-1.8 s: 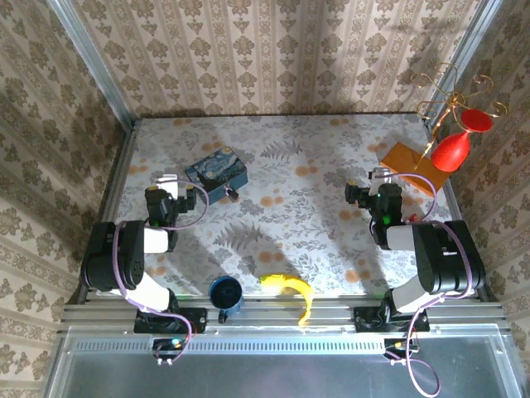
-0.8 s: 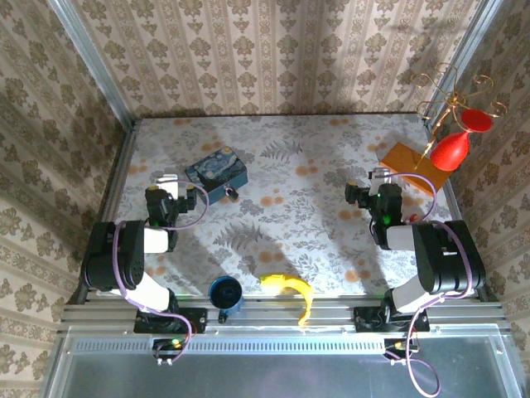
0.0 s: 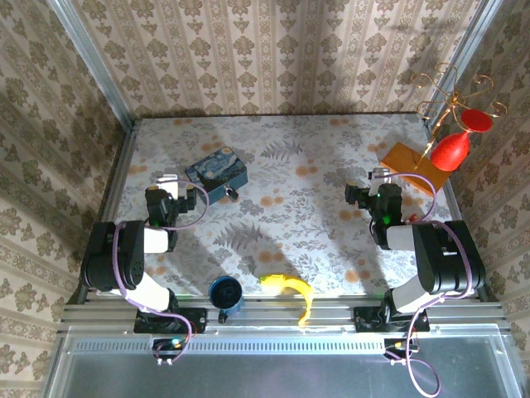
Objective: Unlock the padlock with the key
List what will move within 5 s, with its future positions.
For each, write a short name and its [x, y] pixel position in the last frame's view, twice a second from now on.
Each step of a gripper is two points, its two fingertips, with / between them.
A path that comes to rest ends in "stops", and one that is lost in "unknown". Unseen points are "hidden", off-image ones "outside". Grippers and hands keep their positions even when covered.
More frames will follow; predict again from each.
robot's left gripper: [160, 187]/[188, 186] [155, 185]/[184, 185] [149, 180]/[179, 173] [196, 198]/[223, 194] [203, 200]/[230, 195] [205, 199]/[231, 194] [207, 200]/[232, 195] [205, 199]/[231, 193] [202, 198]/[228, 192] stops
robot's right gripper: [353, 183]/[381, 183] [360, 172]/[390, 173] [349, 197]/[380, 198] [343, 222]/[360, 223] [331, 229]/[348, 232] [327, 226]/[344, 230] [329, 237]/[344, 240] [331, 233]/[349, 229] [339, 242]/[354, 237] [336, 243]/[346, 239] [335, 241]/[343, 238]

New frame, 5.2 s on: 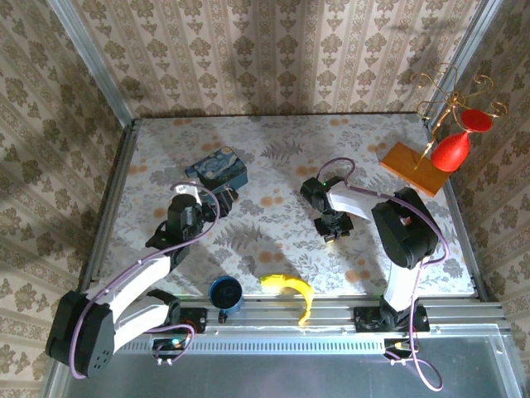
small silver key: [333, 237] [333, 238] [325, 227] [301, 202] [290, 196] [290, 194] [293, 185] [296, 179] [296, 175] [296, 170] [291, 160]
robot's left gripper: [199, 199]/[225, 192] [196, 199]/[221, 192] [197, 198]/[223, 192] [210, 177]/[235, 181] [236, 160]/[254, 172] [260, 158]/[271, 168] [278, 172]/[291, 177] [295, 166]/[301, 166] [296, 175]/[298, 175] [278, 166]/[283, 172] [264, 165]/[273, 182]
robot's right gripper: [334, 238]/[341, 236] [334, 235]/[336, 235] [325, 222]/[325, 222] [297, 203]/[297, 203] [290, 202]/[290, 202] [289, 202]/[289, 202] [295, 191]/[295, 191] [286, 195]/[286, 195] [295, 170]/[295, 170] [298, 169]/[298, 169] [294, 161]/[294, 161]

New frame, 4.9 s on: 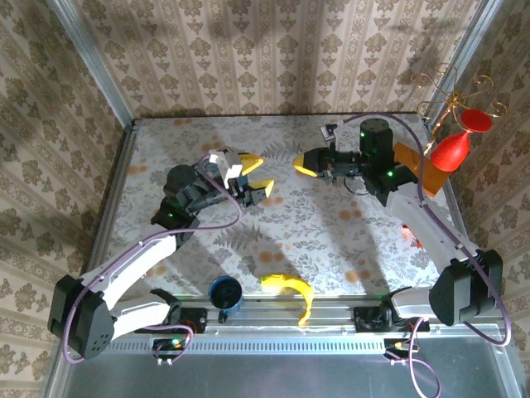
small silver key: [292, 161] [283, 158] [280, 159] [278, 159] [277, 158] [277, 168] [281, 173] [281, 173] stops
robot's left gripper: [263, 161]/[273, 180] [281, 161]/[290, 175] [281, 152]/[290, 163] [288, 156]/[288, 156] [278, 153]/[278, 153] [273, 163]/[273, 163] [279, 170]/[279, 170] [279, 169]/[279, 169] [278, 167]/[278, 167] [261, 163]/[276, 189] [242, 143]/[255, 155]
robot's right gripper: [295, 164]/[295, 164] [287, 159]/[287, 159] [283, 159]/[283, 159] [282, 160]/[282, 160] [289, 166]/[295, 174] [293, 165]/[300, 171] [285, 167]/[294, 172] [281, 169]/[287, 173] [281, 170]/[281, 170] [287, 165]/[287, 165] [288, 172]/[288, 172]

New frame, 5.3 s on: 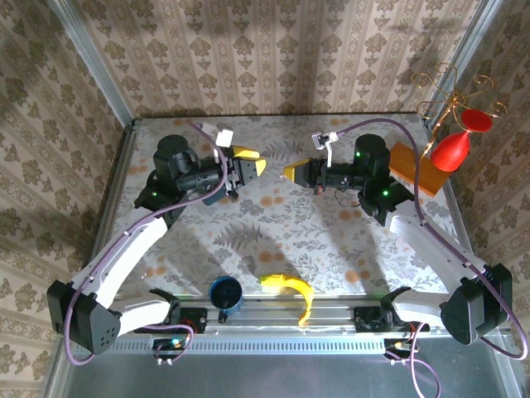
small silver key: [283, 174] [279, 174] [276, 173] [276, 175] [274, 176] [273, 174] [274, 173] [272, 172] [271, 172] [269, 172] [278, 174]
robot's left gripper: [259, 155]/[265, 162] [273, 161]/[275, 166] [275, 163]/[276, 166] [276, 165]/[276, 165] [269, 169]/[269, 170] [270, 167]/[270, 167] [271, 168]/[271, 168] [271, 168]/[271, 168] [269, 165]/[269, 165] [268, 166]/[268, 166] [234, 147]/[255, 157]
robot's right gripper: [285, 171]/[285, 171] [279, 170]/[279, 170] [279, 169]/[279, 169] [278, 169]/[278, 169] [285, 174]/[289, 167] [286, 180]/[289, 173] [279, 180]/[279, 173] [272, 177]/[272, 172] [272, 177]/[272, 175] [272, 177]/[272, 177] [282, 172]/[282, 172]

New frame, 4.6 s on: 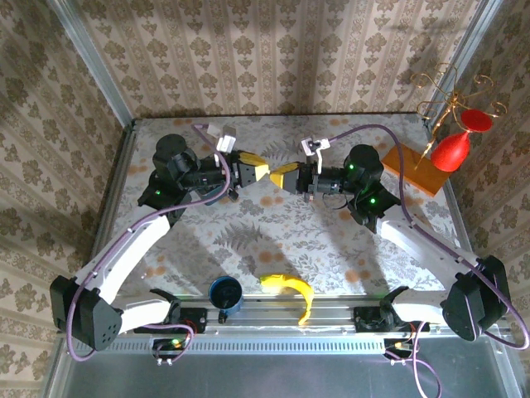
small silver key: [269, 172] [280, 174] [288, 175] [285, 176] [283, 176] [289, 179] [301, 184] [312, 189] [316, 190] stops
blue Starry Night box: [216, 175] [216, 175] [218, 175] [225, 176] [233, 177] [239, 178] [245, 180] [251, 181] [251, 180] [250, 178] [248, 177]
robot's left gripper: [267, 164]/[267, 166] [223, 147]/[248, 153] [189, 154]/[217, 149] [194, 157]/[219, 153] [212, 158]/[237, 157] [234, 161]/[259, 161] [227, 156]/[253, 155] [239, 200]/[265, 200] [249, 206]/[270, 206] [247, 200]/[265, 199] [243, 198]/[262, 196]
robot's right gripper: [272, 176]/[272, 176] [285, 172]/[285, 172] [291, 179]/[291, 179] [290, 181]/[290, 181] [285, 179]/[285, 179] [289, 184]/[289, 184] [297, 186]/[297, 186] [311, 189]/[311, 189] [324, 191]/[324, 191] stops

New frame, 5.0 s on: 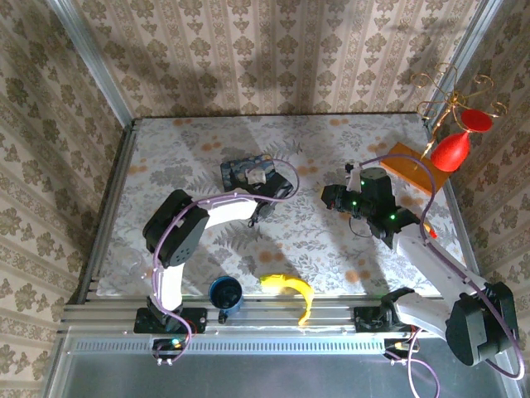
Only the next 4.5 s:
small silver key: [320, 190] [319, 189] [317, 189] [315, 192] [307, 211] [289, 222] [285, 222] [282, 220] stops
blue Starry Night box: [248, 177] [248, 176] [249, 176] [250, 176] [255, 181] [260, 184] stops
robot's left gripper: [243, 198]/[262, 196] [248, 203]/[262, 201] [251, 201]/[261, 199] [253, 201]/[261, 199] [264, 207]/[271, 204] [271, 209]/[277, 205] stops
robot's right gripper: [322, 191]/[322, 191] [321, 191]/[321, 191] [320, 190]/[320, 190] [318, 193]/[318, 193] [308, 215]/[308, 215] [292, 226]/[292, 226] [288, 225]/[288, 225] [287, 222]/[287, 222] [284, 220]/[284, 220] [283, 219]/[283, 219]

